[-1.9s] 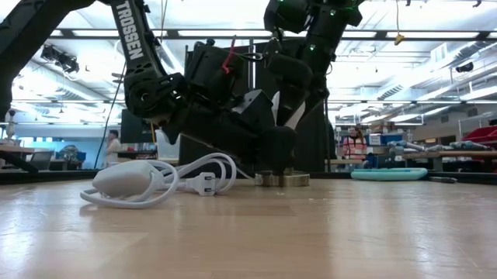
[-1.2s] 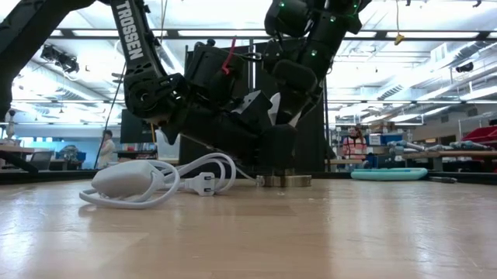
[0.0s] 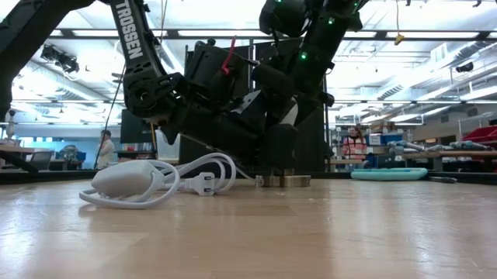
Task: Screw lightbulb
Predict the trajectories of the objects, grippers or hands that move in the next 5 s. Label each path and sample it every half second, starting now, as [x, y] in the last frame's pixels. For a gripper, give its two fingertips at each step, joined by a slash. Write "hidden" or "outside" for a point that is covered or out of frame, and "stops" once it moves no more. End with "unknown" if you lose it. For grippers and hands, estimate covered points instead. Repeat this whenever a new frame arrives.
white light bulb: [282, 115] [282, 115] [274, 117] [251, 149] [243, 169] [249, 169] [254, 168] [242, 169] [235, 169] [239, 169] [247, 168]
metal lamp base with socket: [283, 164] [283, 164] [284, 163] [285, 164] [289, 165] [295, 166] [301, 167] [290, 166] stops
robot's left gripper: [282, 161]/[295, 162] [282, 161]/[295, 162] [282, 161]/[296, 162] [283, 160]/[296, 162] [299, 169]/[312, 170] [310, 154]/[332, 153] [289, 153]/[308, 156] [249, 104]/[266, 106] [223, 117]/[240, 118] [209, 135]/[222, 130] [200, 142]/[213, 136]
robot's right gripper: [270, 133]/[287, 135] [268, 135]/[288, 136] [272, 128]/[289, 131] [286, 126]/[299, 126] [314, 122]/[325, 119] [322, 117]/[334, 124] [322, 107]/[333, 115] [317, 101]/[329, 108] [294, 92]/[310, 101] [258, 95]/[273, 103] [244, 116]/[261, 120]

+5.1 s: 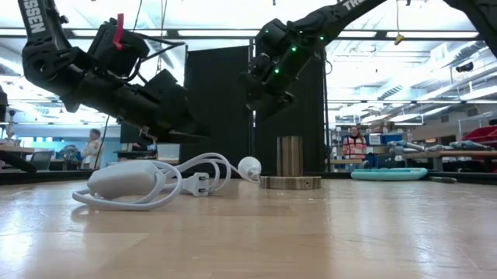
white light bulb: [249, 168] [253, 168] [245, 169] [238, 169] [235, 169] [234, 169] [223, 169] [230, 169] [234, 169] stops
robot's left gripper: [200, 142]/[213, 135] [196, 145]/[211, 138] [196, 146]/[211, 138] [196, 144]/[211, 137] [198, 141]/[213, 132] [196, 145]/[211, 137] [197, 144]/[211, 137] [197, 144]/[211, 137] [197, 144]/[211, 137] [194, 148]/[209, 141] [193, 150]/[208, 145]
robot's right gripper: [244, 115]/[260, 119] [251, 138]/[270, 142] [246, 160]/[267, 164] [236, 157]/[255, 159] [232, 153]/[250, 155] [229, 168]/[248, 163] [237, 173]/[254, 169] [241, 173]/[252, 170] [245, 172]/[250, 170] [245, 163]/[249, 163] [229, 141]/[246, 143]

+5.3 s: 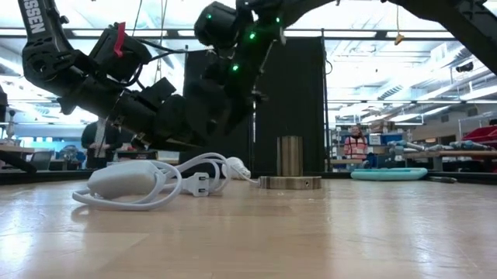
white light bulb: [235, 169] [233, 169] [232, 169] [228, 169] [216, 169] [208, 169] [201, 170] stops
robot's left gripper: [193, 150]/[207, 145] [191, 145]/[205, 140] [192, 143]/[206, 137] [192, 143]/[206, 136] [192, 143]/[206, 136] [174, 150]/[190, 151] [167, 151]/[183, 155] [184, 136]/[189, 144] [202, 128]/[207, 137] [214, 170]/[214, 176] [201, 173]/[196, 180]
robot's right gripper: [213, 133]/[229, 132] [228, 151]/[243, 150] [232, 156]/[245, 157] [231, 164]/[244, 165] [228, 169]/[239, 169] [225, 170]/[231, 169] [246, 130]/[251, 132] [242, 42]/[241, 50] [283, 79]/[284, 86] [287, 88]/[288, 95] [282, 90]/[283, 96]

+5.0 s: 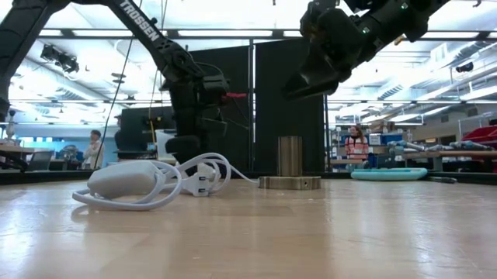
white light bulb: [201, 170] [208, 160] [238, 117] [266, 88] [268, 93] [270, 97] [273, 102] [275, 107] [271, 110] [271, 109] [266, 107]
robot's left gripper: [201, 173]/[196, 180] [206, 170]/[201, 177] [249, 117]/[246, 120] [271, 92]/[269, 92] [277, 84]/[275, 81] [281, 93]/[278, 91] [281, 111]/[279, 114] [280, 113]/[278, 115] [278, 114]/[277, 117] [286, 107]/[285, 111] [279, 109]/[275, 110]
robot's right gripper: [282, 90]/[283, 96] [284, 93]/[285, 99] [303, 89]/[305, 95] [319, 89]/[322, 98] [320, 80]/[323, 88] [320, 86]/[324, 96] [307, 91]/[313, 100] [290, 94]/[297, 103] [289, 107]/[297, 115] [290, 115]/[298, 123] [294, 98]/[301, 108]

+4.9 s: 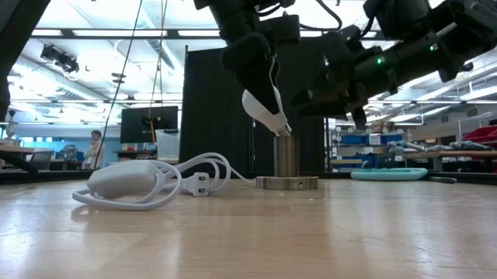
white light bulb: [266, 110] [268, 96] [264, 93] [259, 94] [260, 100] [264, 106] [267, 109] [271, 112] [273, 114] [274, 115] [273, 119]
metal lamp base with socket: [287, 166] [286, 166] [286, 166] [286, 166] [283, 166] [281, 166] [280, 166] [279, 166] [278, 166] stops
white power cord with switch and plug: [153, 181] [153, 181] [153, 181] [153, 181] [152, 181] [152, 181] [152, 181] [152, 181] [152, 181] [156, 181] [169, 180]
robot's left gripper: [278, 112]/[275, 113] [284, 95]/[282, 89] [278, 98]/[274, 91] [270, 104]/[265, 95] [278, 115]/[272, 106] [279, 119]/[271, 108] [288, 125]/[281, 116] [291, 126]/[285, 118] [287, 127]/[280, 118] [291, 127]/[283, 123] [290, 128]/[282, 129]
robot's right gripper: [292, 102]/[299, 112] [302, 108]/[309, 117] [305, 103]/[311, 111] [305, 105]/[312, 113] [307, 106]/[313, 114] [306, 104]/[313, 113] [319, 122]/[326, 130] [302, 156]/[309, 162] [283, 154]/[289, 160] [281, 148]/[286, 153] [282, 150]/[287, 155]

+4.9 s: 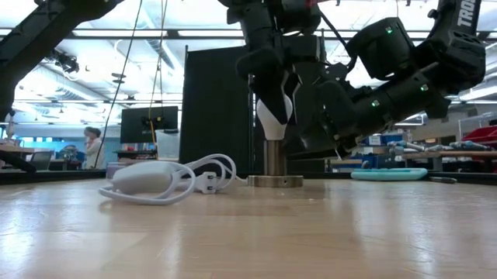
robot's left gripper: [290, 128]/[283, 128] [287, 127]/[279, 133] [297, 116]/[290, 122] [302, 57]/[302, 54] [286, 20]/[286, 11] [231, 76]/[238, 70] [232, 136]/[242, 137] [257, 156]/[268, 159] [274, 159]/[285, 161] [279, 161]/[289, 164] [286, 163]/[293, 163]
robot's right gripper: [282, 151]/[287, 156] [281, 147]/[285, 152] [281, 148]/[286, 154] [295, 137]/[299, 142] [319, 91]/[323, 99] [314, 73]/[317, 81] [289, 39]/[291, 47] [285, 51]/[290, 59] [287, 52]/[291, 61] [288, 56]/[291, 65] [282, 60]/[283, 69]

